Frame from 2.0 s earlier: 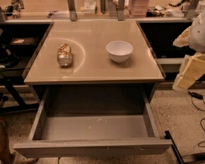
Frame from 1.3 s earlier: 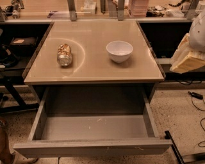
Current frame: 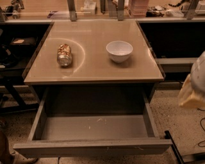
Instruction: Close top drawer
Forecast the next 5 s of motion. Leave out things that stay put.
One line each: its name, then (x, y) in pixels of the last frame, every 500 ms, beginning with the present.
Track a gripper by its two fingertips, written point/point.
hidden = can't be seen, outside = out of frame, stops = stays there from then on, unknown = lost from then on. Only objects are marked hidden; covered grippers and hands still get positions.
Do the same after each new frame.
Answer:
robot gripper with yellow fingers: (181, 105)/(179, 97) (177, 124)/(174, 116) (172, 144)/(170, 135) (165, 160)/(162, 154) (154, 163)/(153, 160) (148, 163)/(147, 161) (145, 163)/(144, 160) (143, 163)/(142, 159) (143, 163)/(142, 159) (144, 163)/(142, 156) (146, 163)/(142, 147)

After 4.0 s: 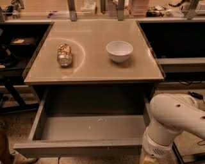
grey wooden drawer: (94, 122) (94, 121) (94, 118) (94, 115) stops
robot gripper with yellow fingers: (143, 163)/(142, 159) (144, 163)/(142, 156) (146, 163)/(142, 147) (147, 163)/(143, 143) (144, 163)/(141, 152) (141, 162)/(140, 157) (139, 157)/(138, 152) (136, 150)/(135, 145) (134, 146)/(134, 141) (134, 149)/(134, 139) (135, 153)/(134, 137)

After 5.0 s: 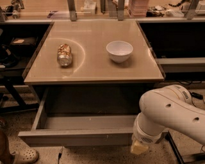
grey wooden drawer: (94, 115) (94, 109) (94, 103) (94, 103) (94, 103) (94, 103) (94, 103) (94, 102) (94, 102) (94, 98) (94, 94)
robot gripper with yellow fingers: (135, 153)/(134, 137) (135, 158)/(135, 128) (135, 163)/(136, 120) (134, 151)/(134, 135) (131, 140)/(131, 133) (128, 130)/(128, 124) (128, 124)/(127, 119) (128, 123)/(128, 116) (128, 128)/(128, 114) (127, 135)/(128, 107) (127, 140)/(129, 101)

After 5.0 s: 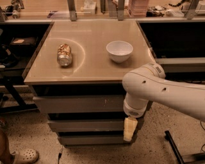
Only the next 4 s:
robot gripper with yellow fingers: (127, 140)/(129, 101) (127, 132)/(128, 109) (127, 125)/(127, 111) (126, 118)/(126, 109) (125, 112)/(125, 107) (124, 115)/(125, 105) (124, 119)/(125, 103) (123, 129)/(126, 98) (123, 130)/(126, 98)

